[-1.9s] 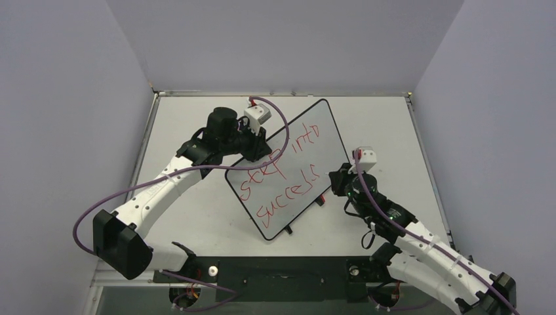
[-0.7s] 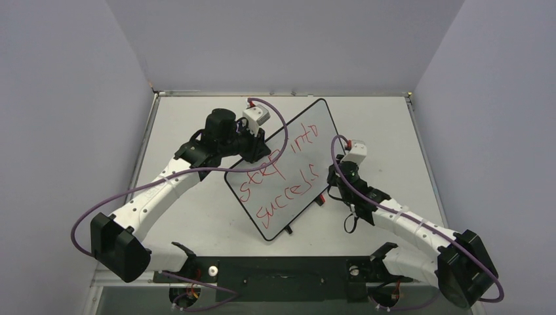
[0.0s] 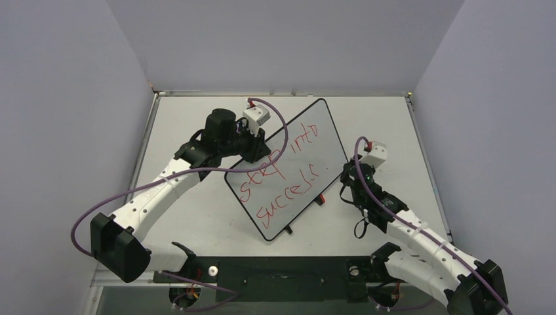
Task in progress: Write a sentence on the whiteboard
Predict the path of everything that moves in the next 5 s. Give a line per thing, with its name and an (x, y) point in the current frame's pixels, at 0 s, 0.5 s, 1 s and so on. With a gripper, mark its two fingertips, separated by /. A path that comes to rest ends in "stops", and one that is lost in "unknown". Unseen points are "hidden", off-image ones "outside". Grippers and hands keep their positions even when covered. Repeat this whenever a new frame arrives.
robot's left gripper: (266, 147)/(270, 150) (266, 147)/(270, 150) (266, 147)/(270, 150) (267, 144)/(271, 148) (265, 143)/(270, 147) (256, 145)/(264, 151) (251, 148)/(260, 156) (247, 146)/(259, 156) (243, 142)/(256, 152) (280, 145)/(290, 156) (332, 208)/(333, 209)
robot's right gripper: (347, 165)/(349, 166) (383, 183)/(385, 185) (378, 186)/(379, 188) (377, 182)/(378, 184) (374, 181)/(376, 182) (372, 180)/(373, 182) (372, 180)/(373, 182) (372, 180)/(374, 182) (373, 181)/(374, 182) (376, 180)/(378, 182) (400, 173)/(402, 175)

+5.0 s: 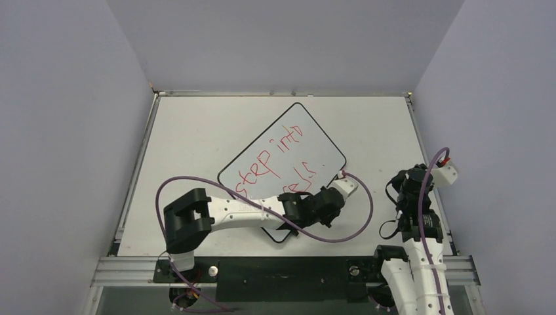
black-framed whiteboard: (285, 171) (285, 171) (285, 171) (284, 171) (276, 161) stops
red marker cap: hidden hidden hidden hidden (322, 199) (323, 199) hidden hidden hidden hidden (297, 193)
robot's left gripper: (332, 209)/(334, 210) (330, 207)/(332, 208) (325, 198)/(326, 199) (323, 194)/(324, 195) (311, 194)/(313, 195) (306, 196)/(312, 200) (320, 190)/(331, 191) (315, 197)/(326, 196) (319, 198)/(322, 198) (311, 206)/(314, 207) (299, 200)/(301, 202)
robot's right gripper: (402, 172)/(404, 175) (407, 172)/(409, 175) (407, 173)/(409, 175) (406, 173)/(408, 175) (406, 173)/(408, 175) (406, 173)/(408, 175) (406, 173)/(408, 175) (404, 171)/(406, 174) (403, 172)/(405, 174) (399, 171)/(402, 173) (384, 158)/(386, 160)

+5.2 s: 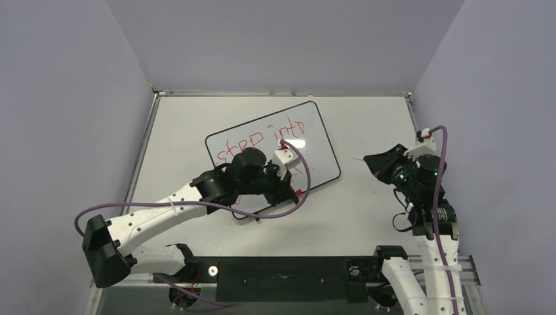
white marker pen: (371, 161) (338, 162) (305, 181) (299, 185) (301, 183) (300, 181) (299, 180) (298, 181) (295, 182) (290, 186) (282, 190)
red marker cap: (297, 193) (282, 188) (276, 192) (276, 190) (276, 190) (276, 190) (276, 189) (276, 189) (276, 189) (274, 192) (268, 197)
robot's left gripper: (295, 193)/(296, 195) (279, 187)/(281, 190) (276, 191)/(276, 194) (275, 189)/(276, 192) (275, 189)/(276, 192) (275, 189)/(276, 192) (275, 189)/(276, 192) (275, 188)/(275, 190) (275, 188)/(276, 191) (273, 191)/(274, 193) (269, 194)/(270, 197)
robot's right gripper: (365, 157)/(367, 158) (334, 160)/(336, 160) (300, 181)/(301, 180) (293, 185)/(294, 184) (297, 181)/(298, 180) (296, 180)/(297, 179) (295, 179)/(296, 178) (294, 180)/(295, 179) (291, 182)/(292, 181) (284, 185)/(285, 184) (277, 189)/(278, 188)

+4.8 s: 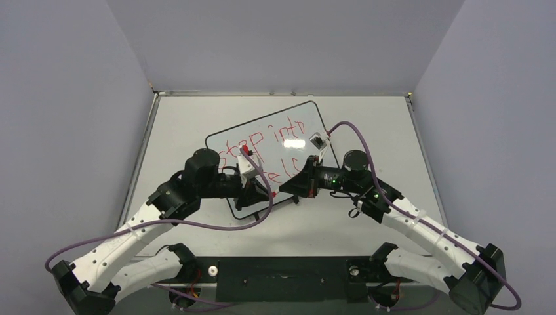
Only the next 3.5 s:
white marker pen: (286, 189) (275, 191) (270, 191) (322, 178) (360, 196) (371, 212) stops
red marker cap: (272, 195) (260, 202) hidden (314, 183) (352, 204) (360, 219) stops
robot's left gripper: (270, 194)/(271, 196) (260, 200)/(261, 203) (256, 189)/(261, 198) (253, 169)/(262, 180) (244, 161)/(255, 171) (241, 159)/(252, 169) (238, 158)/(250, 167) (212, 148)/(228, 153)
robot's right gripper: (279, 188)/(280, 188) (264, 194)/(266, 193) (261, 191)/(263, 190) (318, 175)/(321, 176) (357, 196)/(360, 198) (358, 190)/(380, 203) (371, 153)/(396, 167) (374, 143)/(398, 151)

